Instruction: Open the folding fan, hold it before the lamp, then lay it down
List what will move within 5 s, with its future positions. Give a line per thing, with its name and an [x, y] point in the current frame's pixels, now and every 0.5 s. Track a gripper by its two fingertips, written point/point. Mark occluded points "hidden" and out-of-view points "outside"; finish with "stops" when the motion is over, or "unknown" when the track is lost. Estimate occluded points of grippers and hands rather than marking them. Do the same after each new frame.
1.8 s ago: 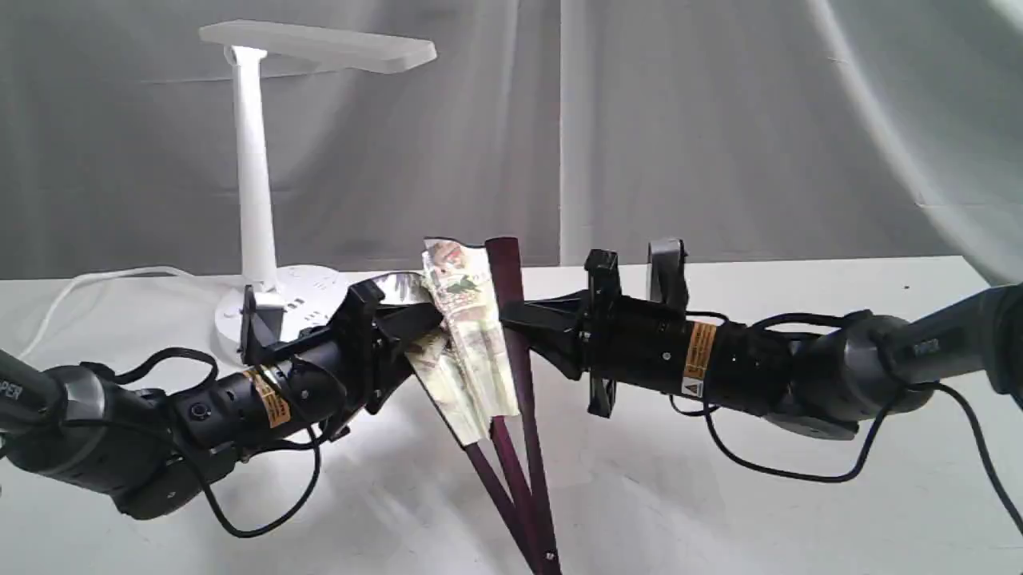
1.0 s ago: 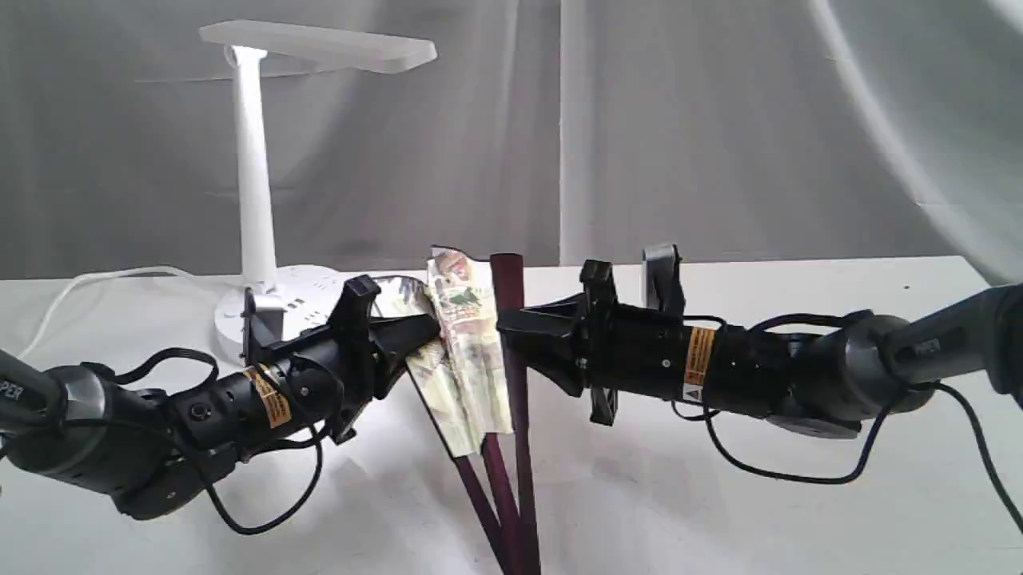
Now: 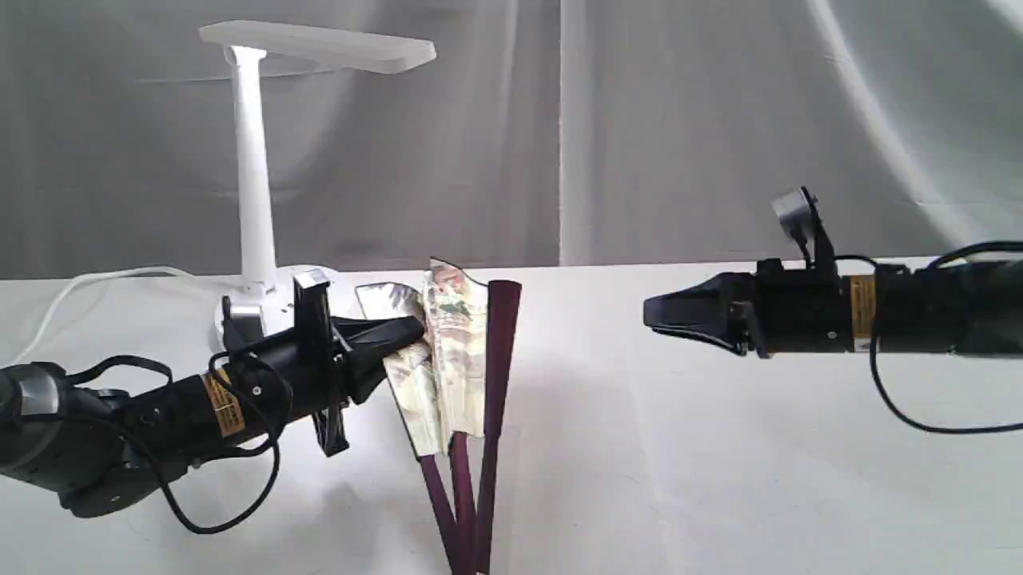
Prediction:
painted paper folding fan: [451, 396] [452, 402] [452, 407] [444, 376] [438, 353] [440, 359] [441, 366] [442, 368] [445, 376] stops
robot's left gripper: [423, 330]/[423, 329] [429, 341]/[429, 340] [430, 344]/[430, 342] [414, 273]/[414, 271] [417, 281]/[417, 279] [418, 283]/[418, 281] [422, 291]/[422, 289] [423, 295]/[423, 293] [426, 302]/[425, 300] stops
robot's right gripper: [643, 312]/[651, 318] [862, 263]/[876, 262] [794, 400]/[794, 400] [626, 309]/[626, 309] [623, 313]/[623, 313] [796, 265]/[796, 265] [952, 200]/[952, 200] [704, 261]/[704, 261] [666, 400]/[666, 400] [802, 406]/[802, 406] [724, 262]/[724, 262]

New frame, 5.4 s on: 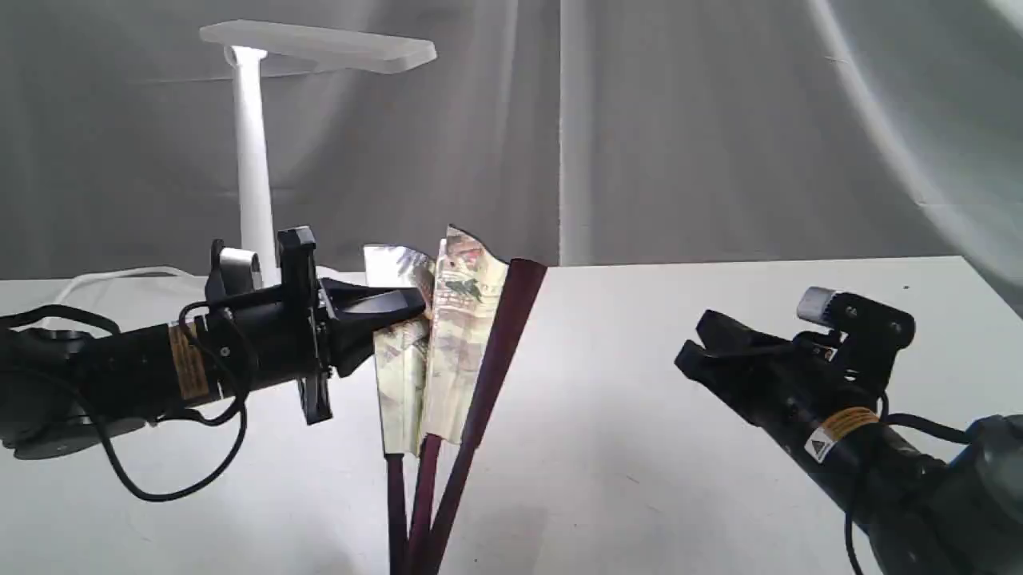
painted paper folding fan: [446, 383] [446, 382] [446, 382] [440, 383] [451, 382] [467, 381] [483, 380] [505, 343] [502, 291] [477, 283] [452, 275]
robot's left gripper: [427, 306]/[427, 304] [426, 305]/[426, 303] [426, 304]/[426, 302] [421, 304]/[421, 302] [432, 313]/[433, 312] [464, 322]/[464, 320] [461, 318]/[461, 316] [442, 283]/[442, 281] [331, 282]/[330, 280] [207, 344]/[207, 342] [177, 345]/[176, 343]
robot's right gripper: [707, 320]/[707, 320] [603, 314]/[603, 314] [554, 339]/[555, 345] [543, 322]/[554, 372] [512, 296]/[522, 348] [510, 308]/[515, 333] [517, 298]/[518, 305] [584, 269]/[584, 275] [675, 249]/[675, 254] [713, 247]/[713, 251] [732, 257]/[731, 261]

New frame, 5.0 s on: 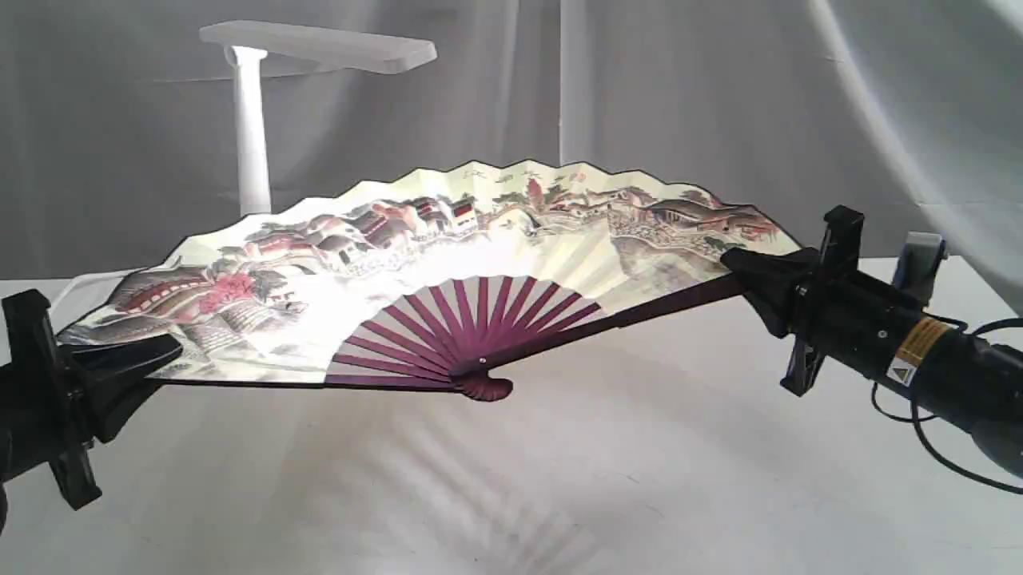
painted paper folding fan: [452, 275] [449, 248] [440, 149] [444, 170] [448, 192] [457, 244] [470, 315] [482, 385] [486, 460] [482, 479] [476, 482]
robot's left gripper: [177, 345]/[176, 343] [162, 318]/[161, 316] [122, 228]/[121, 226] [111, 239]/[110, 236] [121, 282]/[120, 279] [96, 260]/[95, 258] [101, 294]/[100, 291] [161, 408]/[161, 406] [207, 520]/[207, 517] [192, 572]/[205, 482] outside/[124, 505]
robot's right gripper: [732, 257]/[731, 261] [739, 231]/[738, 235] [766, 107]/[764, 112] [763, 106]/[761, 111] [778, 200]/[776, 206] [799, 146]/[797, 152] [800, 185]/[797, 190] [809, 346]/[808, 351] [816, 432]/[817, 443] [809, 405]/[821, 490] [861, 440]/[888, 517]

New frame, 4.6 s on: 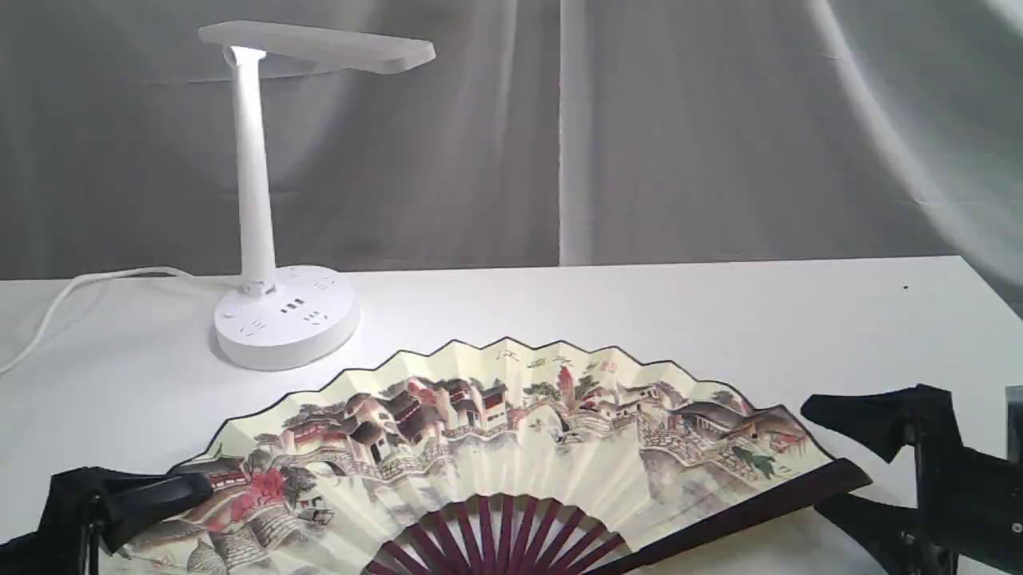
robot's left gripper: outside/[205, 486] [95, 570]/[114, 504] outside/[4, 464] [11, 431]/[25, 430] [114, 443]/[114, 443] [71, 383]/[71, 384] outside outside outside outside outside
robot's right gripper: [804, 412]/[819, 497] [876, 438]/[910, 511] [956, 395]/[983, 413] [926, 286]/[926, 286] [884, 350]/[884, 350] [962, 502]/[962, 502] outside outside outside outside outside

